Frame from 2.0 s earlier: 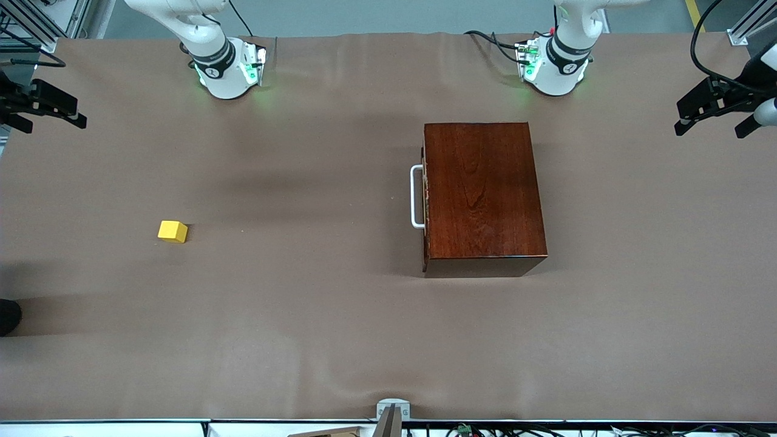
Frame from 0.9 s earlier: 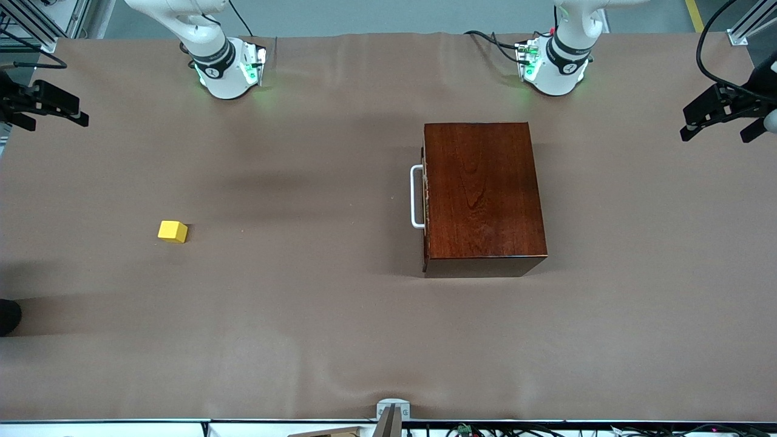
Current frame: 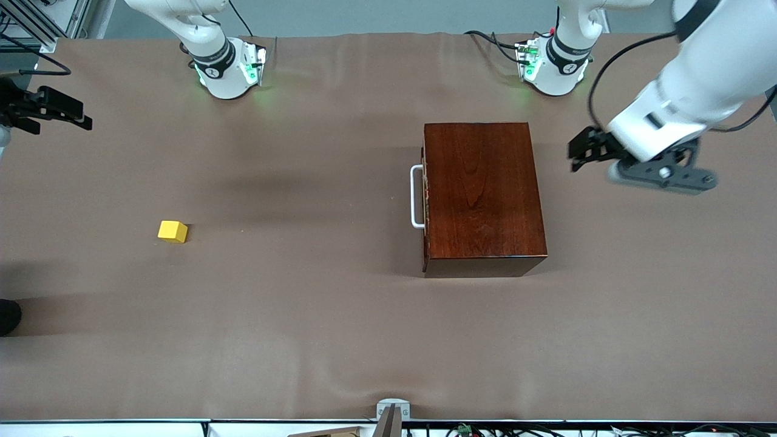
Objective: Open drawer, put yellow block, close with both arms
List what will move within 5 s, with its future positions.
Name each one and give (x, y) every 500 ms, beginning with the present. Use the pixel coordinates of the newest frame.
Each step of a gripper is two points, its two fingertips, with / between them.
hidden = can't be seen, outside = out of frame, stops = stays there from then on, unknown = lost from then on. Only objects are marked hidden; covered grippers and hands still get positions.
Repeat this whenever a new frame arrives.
wooden drawer with white handle: (472, 199) (472, 199) (472, 199) (472, 199) (472, 199) (472, 199) (472, 199) (472, 199) (470, 199) (459, 199) (448, 199)
robot's left gripper: (575, 168)/(626, 176) (490, 178)/(538, 182) (399, 173)/(441, 181) (367, 182)/(403, 186) (369, 186)/(402, 188) (379, 192)/(411, 193) (383, 193)/(415, 191) (385, 194)/(417, 191) (382, 197)/(413, 192) (369, 197)/(400, 193) (355, 196)/(387, 192)
robot's right gripper: (41, 129)/(89, 125) (42, 129)/(89, 125) (45, 136)/(91, 132) (38, 142)/(85, 142) (40, 161)/(84, 162) (46, 167)/(87, 169) (73, 182)/(109, 186) (87, 198)/(121, 203) (109, 200)/(141, 205) (125, 206)/(156, 210) (140, 216)/(170, 220)

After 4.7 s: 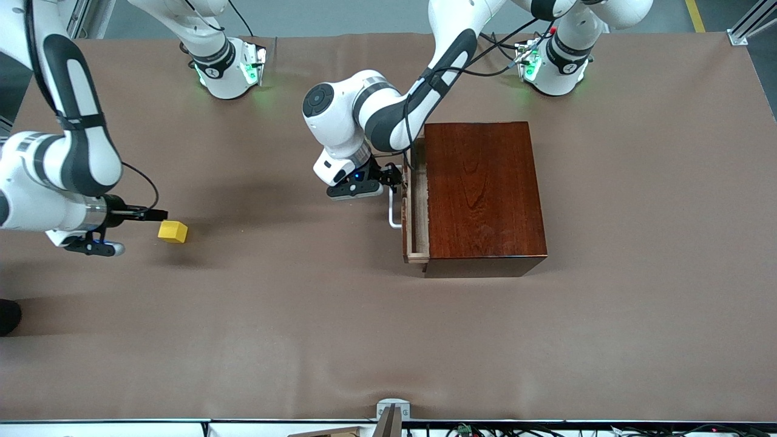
yellow block: (172, 232) (172, 232) (172, 232) (172, 232) (172, 232) (161, 228) (153, 219) (170, 208) (204, 197) (248, 182) (294, 165)
wooden drawer with white handle: (452, 199) (446, 199) (441, 199) (418, 199) stops
robot's left gripper: (362, 195)/(394, 191) (350, 198)/(382, 193) (349, 199)/(381, 194) (326, 194)/(360, 191) (311, 187)/(346, 186) (321, 190)/(359, 185) (412, 198)/(460, 190) (569, 212)/(627, 211) (666, 174)/(729, 173) (689, 135)/(749, 130) (702, 131)/(762, 125)
robot's right gripper: (134, 211)/(165, 215) (142, 220)/(172, 223) (146, 227)/(176, 230) (154, 230)/(180, 232) (161, 230)/(178, 232) (153, 226)/(170, 228) (140, 218)/(158, 219) (150, 207)/(169, 210) (191, 192)/(209, 199) (235, 176)/(252, 188) (283, 156)/(298, 171)

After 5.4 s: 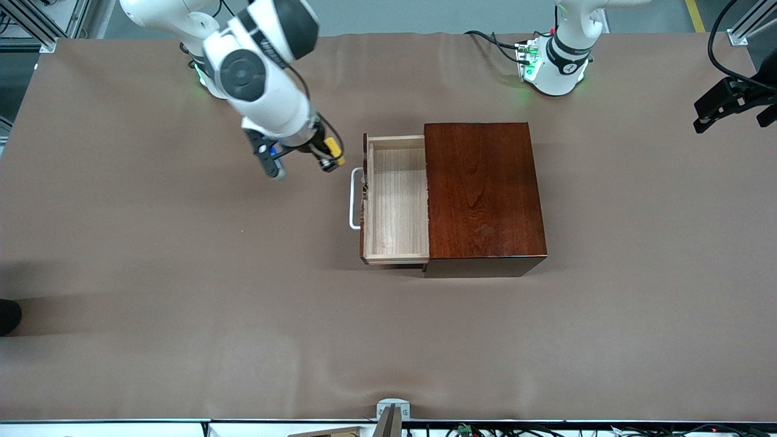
yellow block: (333, 151) (357, 159) (381, 168) (393, 175) (395, 181) stops
robot's left gripper: (700, 128)/(759, 122) (698, 125)/(757, 118) (704, 128)/(762, 120) (708, 129)/(765, 121) (710, 130)/(767, 122) (705, 134)/(761, 126) (704, 134)/(760, 126) (703, 133)/(760, 126) (704, 139)/(761, 131) (704, 141)/(760, 134) (689, 153)/(745, 147)
robot's right gripper: (323, 145)/(334, 163) (361, 145)/(366, 165) (382, 161)/(386, 180) (392, 167)/(397, 186) (392, 173)/(396, 192) (383, 162)/(390, 196) (353, 163)/(362, 200) (297, 157)/(317, 194) (241, 159)/(270, 190) (172, 160)/(210, 181) (99, 143)/(143, 154)

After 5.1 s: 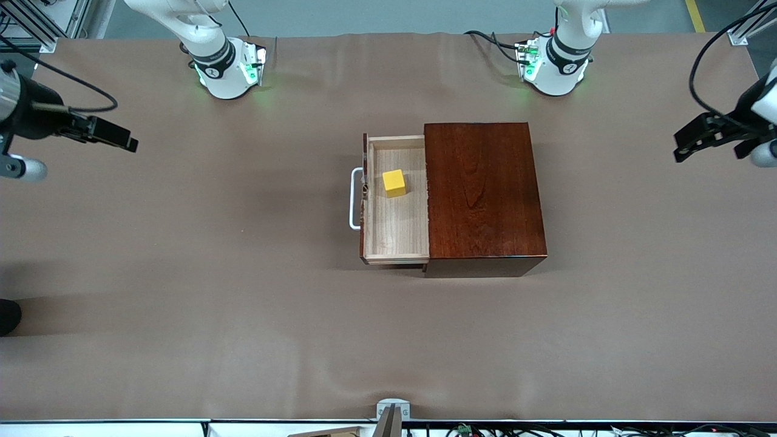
wooden drawer with white handle: (412, 199) (412, 199) (412, 199) (412, 199) (412, 199) (412, 199) (412, 199) (412, 199) (412, 199) (427, 199) (448, 199)
robot's left gripper: (680, 158)/(736, 154) (637, 182)/(692, 181) (572, 199)/(621, 193) (517, 209)/(561, 197) (438, 207)/(476, 189) (365, 218)/(394, 194) (320, 219)/(343, 196) (310, 214)/(328, 191) (327, 220)/(341, 195) (337, 220)/(349, 194) (367, 224)/(376, 194)
robot's right gripper: (89, 138)/(134, 146) (89, 143)/(135, 144) (53, 143)/(103, 137) (46, 137)/(98, 133) stops

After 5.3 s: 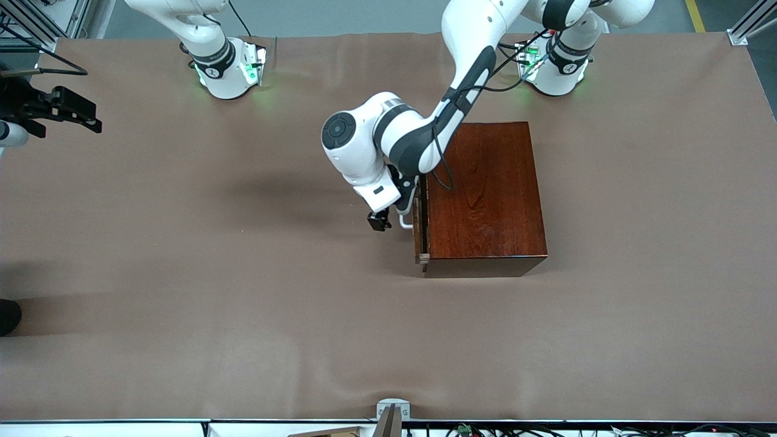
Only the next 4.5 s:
robot's left gripper: (389, 226)/(397, 195) (401, 228)/(407, 196) (396, 228)/(403, 197) (387, 220)/(394, 186) (449, 203)/(472, 167) (553, 178)/(593, 149) (625, 175)/(673, 153) (657, 145)/(712, 136) (659, 123)/(716, 119) (661, 123)/(718, 120)

